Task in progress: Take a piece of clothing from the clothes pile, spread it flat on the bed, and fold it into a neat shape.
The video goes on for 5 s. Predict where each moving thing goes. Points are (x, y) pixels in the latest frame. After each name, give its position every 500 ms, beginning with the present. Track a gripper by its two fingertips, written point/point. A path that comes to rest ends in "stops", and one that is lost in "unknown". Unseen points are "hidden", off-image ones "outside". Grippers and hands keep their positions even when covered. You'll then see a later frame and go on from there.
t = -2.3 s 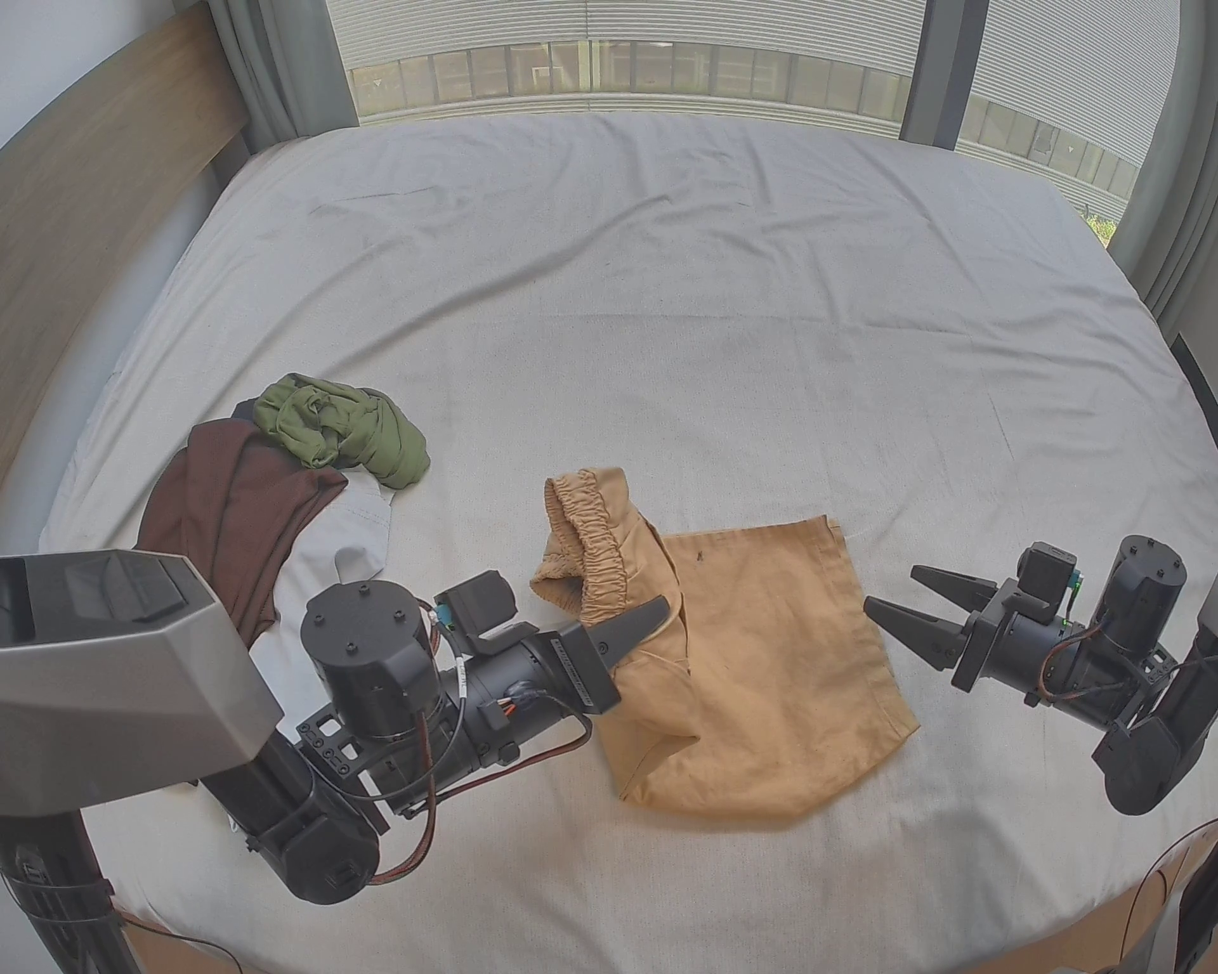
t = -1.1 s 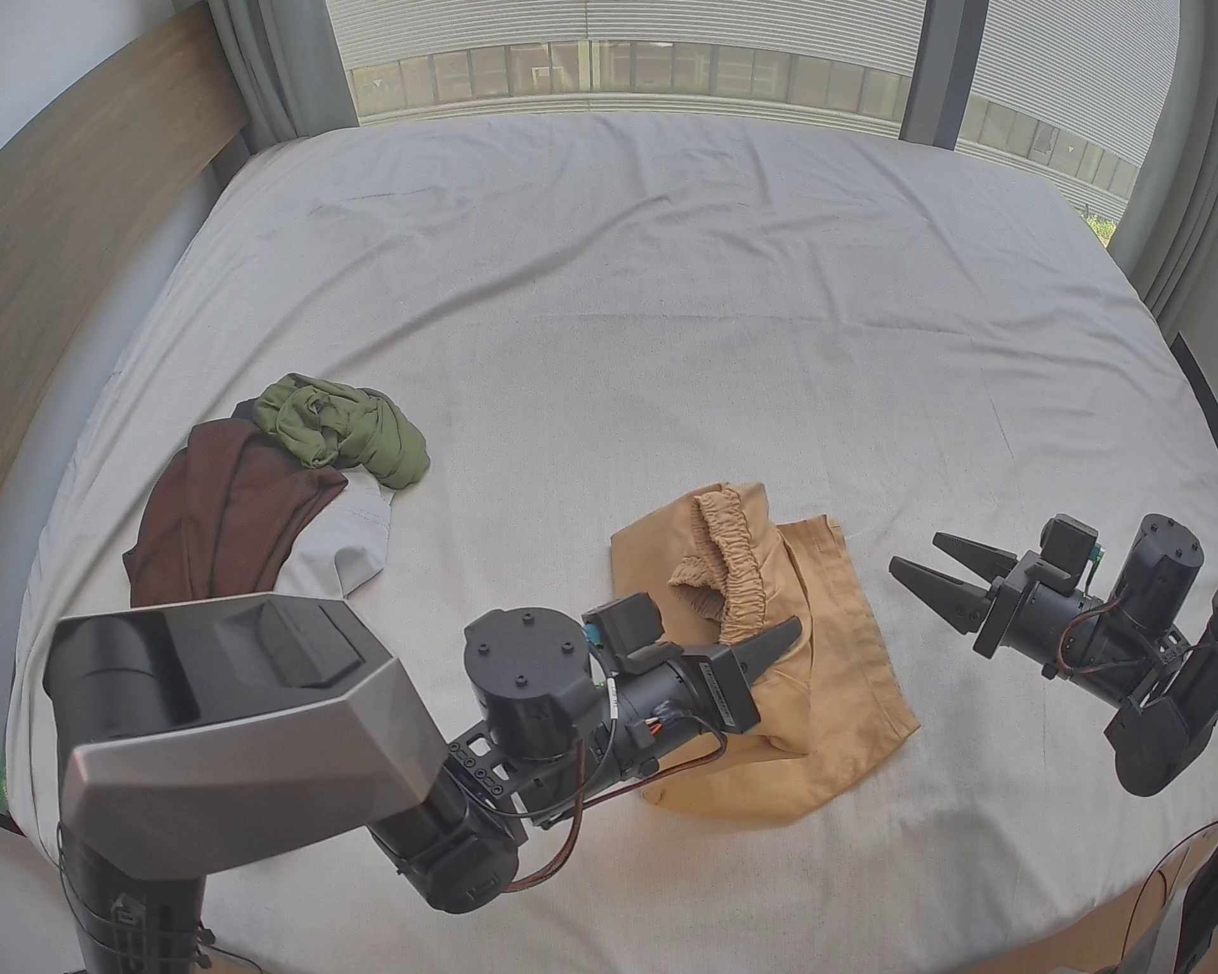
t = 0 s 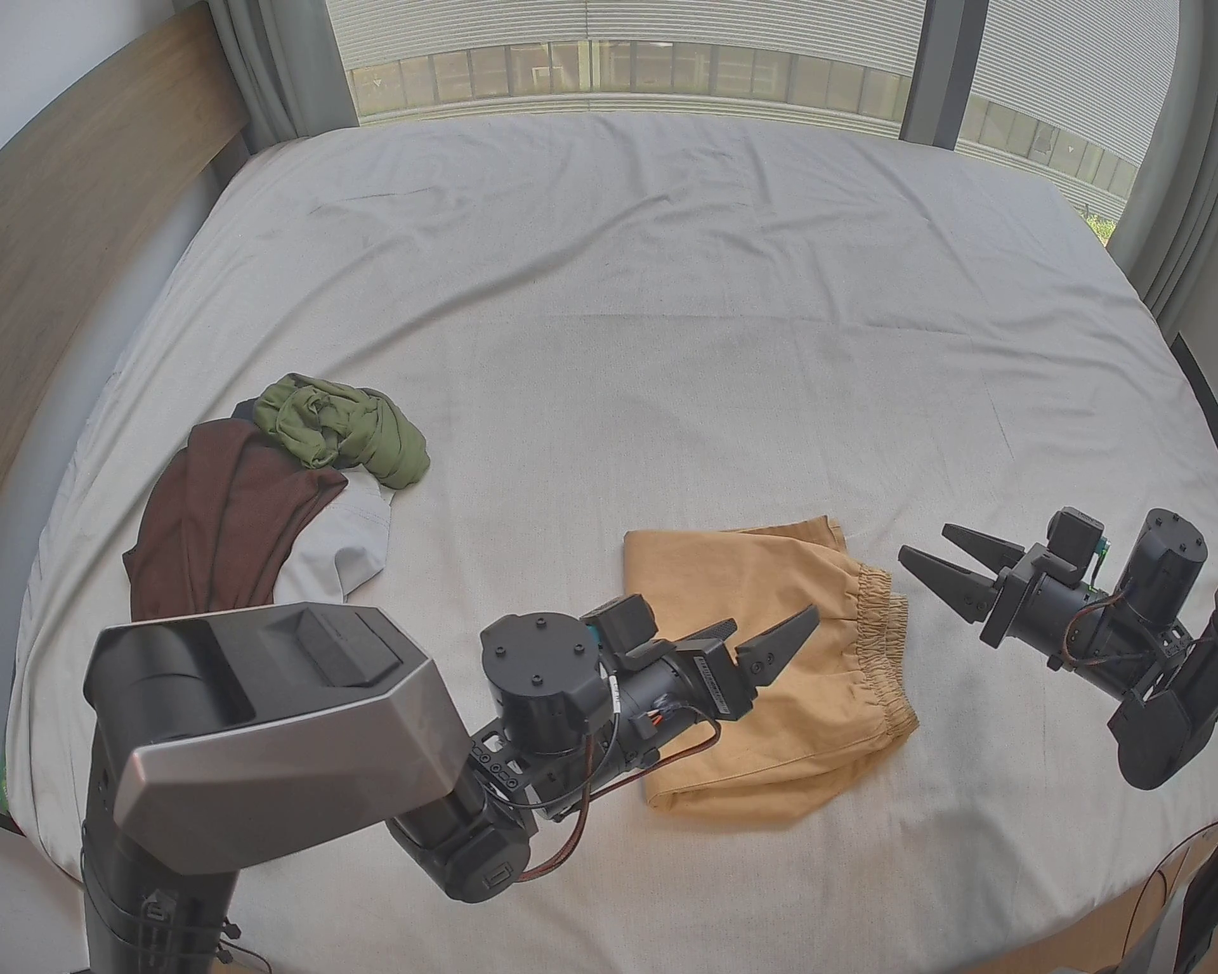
tan shorts: (759, 670) (759, 670) (759, 670) (759, 670) (759, 670) (759, 670) (759, 670) (756, 674) (741, 684) (726, 673) (701, 611)
robot's left gripper: (734, 621)/(814, 612) (622, 608)/(701, 593) (454, 557)/(509, 540) (420, 614)/(485, 632) (430, 640)/(497, 663) (432, 642)/(498, 665) (431, 644)/(497, 668) (430, 646)/(497, 669) (422, 650)/(488, 671) (373, 644)/(446, 687) (360, 646)/(433, 698)
robot's right gripper: (906, 546)/(949, 524) (895, 564)/(939, 540) (884, 595)/(929, 569) (886, 689)/(936, 661) (868, 742)/(916, 722) (838, 728)/(879, 722) (827, 730)/(864, 722) (833, 736)/(839, 734) (810, 746)/(816, 741) (784, 701)/(789, 694) (767, 608)/(772, 602)

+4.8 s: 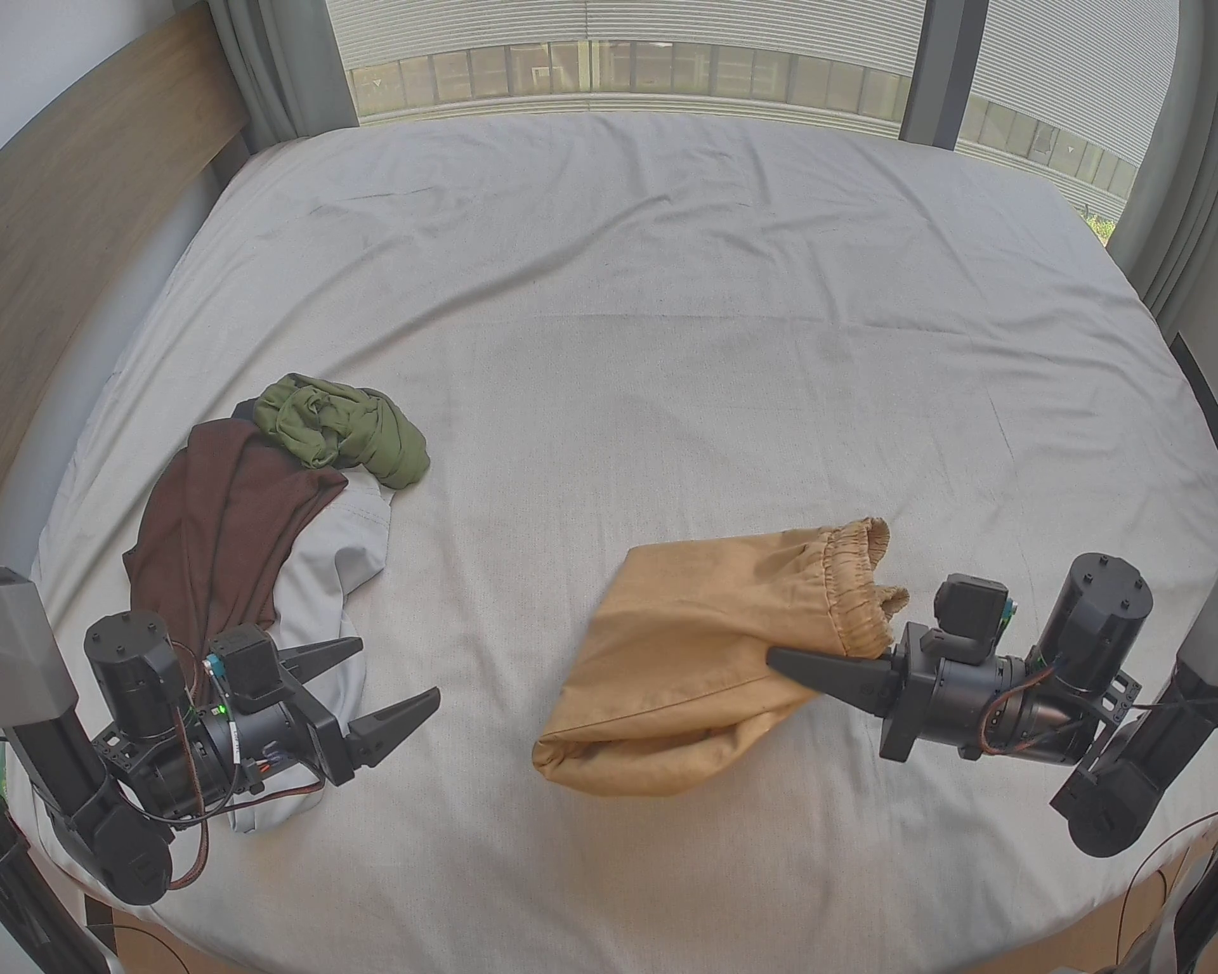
tan shorts: (712, 645) (685, 559) (676, 483) (676, 425) (675, 387) (673, 380) (670, 408) (667, 460) (664, 512) stops
robot's left gripper: (361, 642)/(434, 694) (360, 653)/(433, 706) (365, 661)/(437, 716) (367, 667)/(438, 723) (370, 676)/(441, 732) (369, 684)/(440, 740) stops
robot's right gripper: (774, 651)/(778, 644) (759, 529)/(763, 526) (737, 445)/(742, 446) (719, 376)/(725, 379) (712, 328)/(718, 332) (699, 293)/(705, 296) (700, 376)/(706, 377) (702, 476)/(709, 477) (712, 564)/(719, 562) (723, 580)/(766, 569) (783, 529)/(823, 528)

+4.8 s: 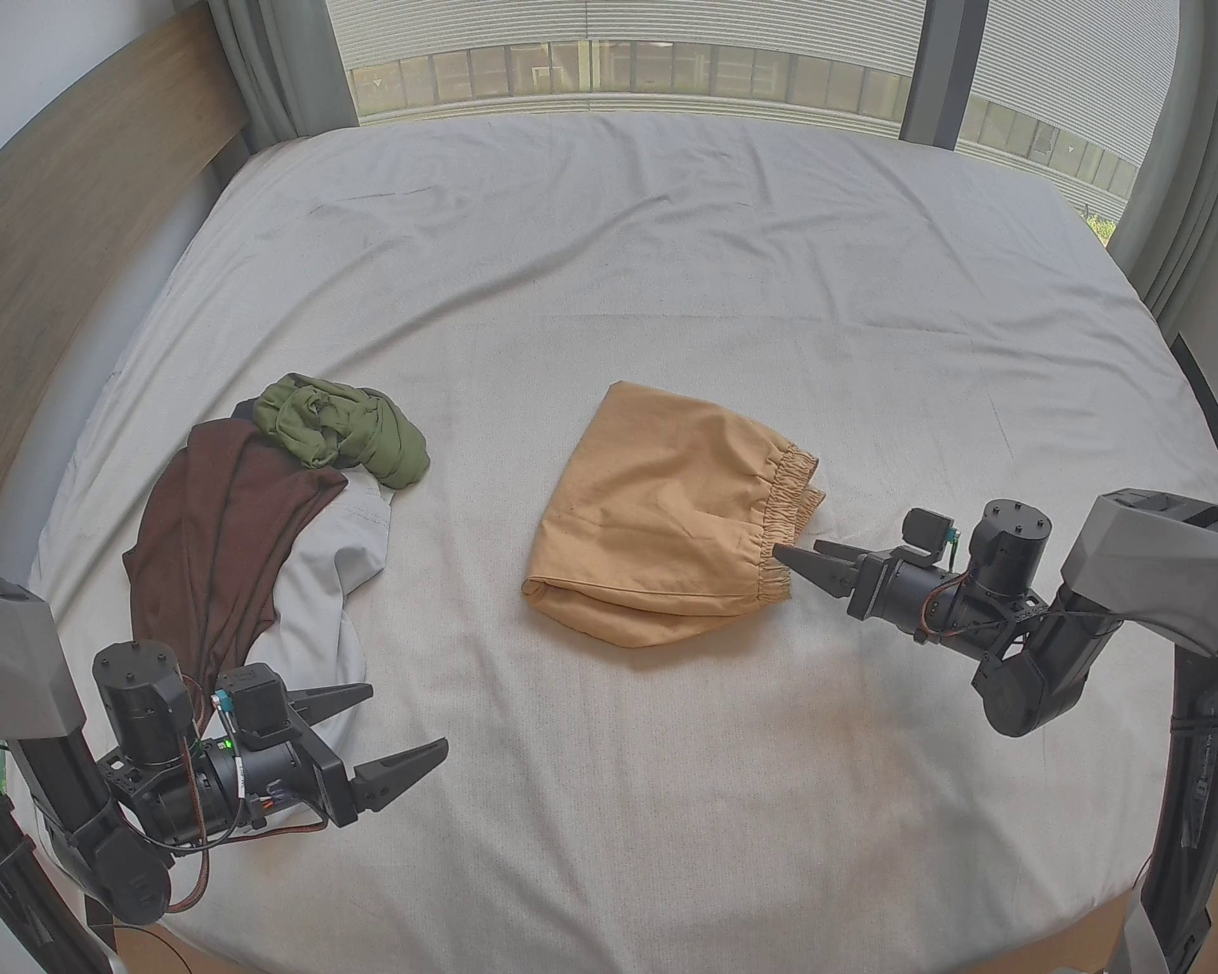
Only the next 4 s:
robot's left gripper: (371, 689)/(442, 744) (371, 690)/(442, 745) (373, 692)/(444, 747) (371, 692)/(442, 748) (364, 682)/(435, 739) (300, 640)/(352, 707) (203, 766)/(246, 871) (120, 812)/(196, 892) (61, 817)/(149, 868)
robot's right gripper: (777, 544)/(818, 540) (787, 501)/(830, 504) (755, 458)/(800, 455) (701, 539)/(751, 528) (727, 557)/(776, 544) (916, 502)/(949, 471) (1130, 653)/(1140, 577) (1153, 790)/(1205, 738) (1151, 809)/(1214, 766)

